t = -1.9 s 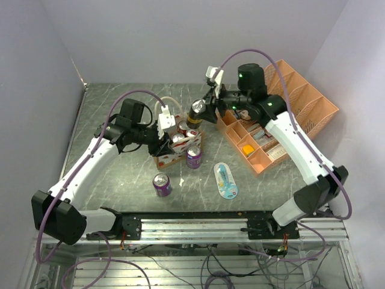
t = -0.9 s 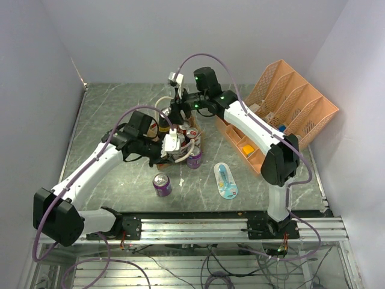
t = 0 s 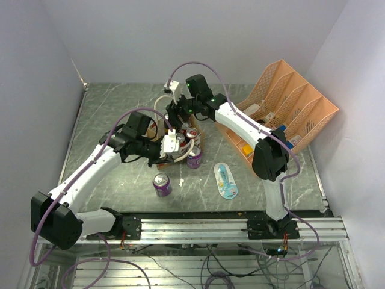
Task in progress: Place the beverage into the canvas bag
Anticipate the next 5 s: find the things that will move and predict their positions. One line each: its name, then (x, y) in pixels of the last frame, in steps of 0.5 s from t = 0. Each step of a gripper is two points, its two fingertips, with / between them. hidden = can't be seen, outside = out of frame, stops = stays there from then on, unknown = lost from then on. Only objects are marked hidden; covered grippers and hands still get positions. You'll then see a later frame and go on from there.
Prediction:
robot's left gripper: (174, 162)/(174, 162) (174, 162)/(174, 162) (175, 161)/(175, 161) (175, 161)/(175, 161) (174, 160)/(174, 160) (173, 160)/(173, 160) (172, 159)/(172, 159) (169, 155)/(169, 157) (161, 143)/(163, 163) (149, 159)/(148, 180) (152, 172)/(149, 192)
robot's right gripper: (168, 124)/(172, 115) (169, 131)/(174, 122) (168, 131)/(173, 122) (167, 132)/(172, 123) (168, 134)/(173, 122) (167, 135)/(173, 121) (165, 133)/(171, 119) (164, 132)/(171, 118) (167, 126)/(173, 111) (191, 113)/(201, 96) (237, 118)/(251, 105)

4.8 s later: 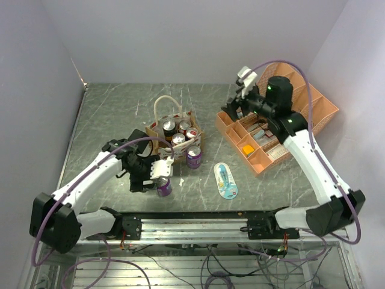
purple soda can: (163, 185) (164, 186) (164, 186) (164, 183) (161, 174) (155, 158) (152, 138) (160, 124) (167, 126) (167, 131) (165, 134)
robot's left gripper: (148, 173)/(146, 191) (157, 171)/(154, 191) (164, 173)/(161, 192) (166, 177)/(163, 192) (163, 167)/(160, 183) (151, 154)/(153, 172) (143, 127)/(153, 142) (153, 111)/(163, 122) (159, 119)/(168, 129) (160, 123)/(169, 134) (157, 126)/(167, 136)
robot's right gripper: (221, 107)/(235, 92) (241, 123)/(256, 110) (242, 124)/(257, 111) (242, 124)/(256, 112) (241, 127)/(254, 114) (235, 134)/(245, 118) (203, 145)/(205, 126) (187, 151)/(187, 140) (187, 150)/(187, 144) stops

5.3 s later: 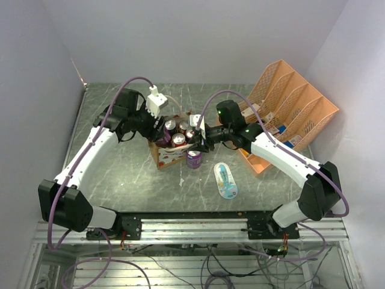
robot's left gripper: (155, 125)/(165, 135) (152, 124)/(162, 134) (153, 124)/(163, 134) (155, 128)/(164, 138) (156, 132)/(164, 142) (156, 132)/(165, 142) (155, 130)/(165, 143) (152, 126)/(163, 139) (149, 111)/(162, 125) (145, 106)/(160, 124) (147, 120)/(160, 139)
robot's right gripper: (188, 149)/(188, 144) (188, 150)/(188, 144) (188, 151)/(188, 146) (188, 154)/(187, 149) (188, 154)/(187, 149) (188, 154)/(188, 149) (188, 154)/(188, 149) (188, 154)/(188, 149) (188, 157)/(187, 145) (192, 155)/(192, 133) (204, 150)/(208, 128)

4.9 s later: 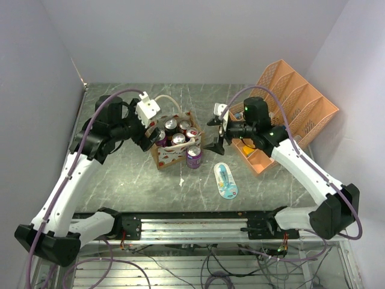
purple soda can: (194, 157) (194, 157) (194, 157) (193, 157) (193, 157) (194, 157) (201, 153) (208, 148) (212, 141) (200, 125) (188, 122)
robot's left gripper: (147, 118)/(160, 137) (151, 130)/(159, 150) (149, 148)/(156, 168) (145, 143)/(154, 161) (144, 143)/(153, 161) (144, 143)/(153, 161) (146, 143)/(154, 161) (160, 143)/(163, 160) (179, 148)/(179, 151) (184, 154)/(184, 155) (186, 154)/(186, 157)
robot's right gripper: (203, 147)/(207, 124) (210, 159)/(214, 140) (201, 165)/(207, 148) (191, 162)/(201, 146) (187, 162)/(198, 149) (187, 158)/(195, 149) (191, 163)/(198, 152) (206, 152)/(212, 141) (212, 143)/(218, 130) (203, 119)/(209, 106) (175, 127)/(178, 115)

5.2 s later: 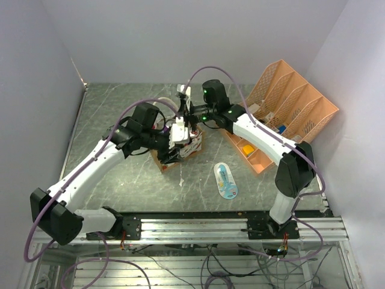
purple soda can: (182, 128) (174, 136) (169, 139) (166, 141) (165, 143) (165, 145) (165, 147) stops
robot's left gripper: (185, 148)/(184, 161) (177, 144)/(177, 161) (164, 140)/(166, 158) (150, 134)/(156, 150) (147, 131)/(154, 146) stops
robot's right gripper: (169, 135)/(171, 124) (166, 138)/(167, 127) (164, 140)/(167, 130) (160, 143)/(163, 131) (163, 147)/(165, 135) (165, 149)/(167, 137) (164, 152)/(166, 140) (164, 152)/(166, 140) (164, 152)/(163, 140) (167, 152)/(164, 140) (169, 153)/(164, 141)

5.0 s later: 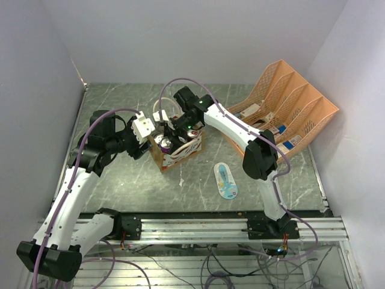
robot's left gripper: (145, 131)/(153, 146) (144, 131)/(152, 145) (143, 131)/(151, 145) (138, 127)/(148, 141) (136, 125)/(147, 139) (136, 124)/(147, 138) (136, 124)/(146, 138) (136, 124)/(146, 138) (135, 124)/(146, 138) (134, 123)/(145, 137) (124, 114)/(140, 128)
robot's right gripper: (169, 153)/(164, 141) (169, 155)/(164, 144) (168, 156)/(164, 144) (168, 156)/(164, 145) (168, 158)/(164, 145) (169, 158)/(165, 143) (168, 155)/(164, 138) (167, 154)/(164, 136) (166, 153)/(162, 134) (166, 147)/(165, 126) (219, 109)/(233, 94)

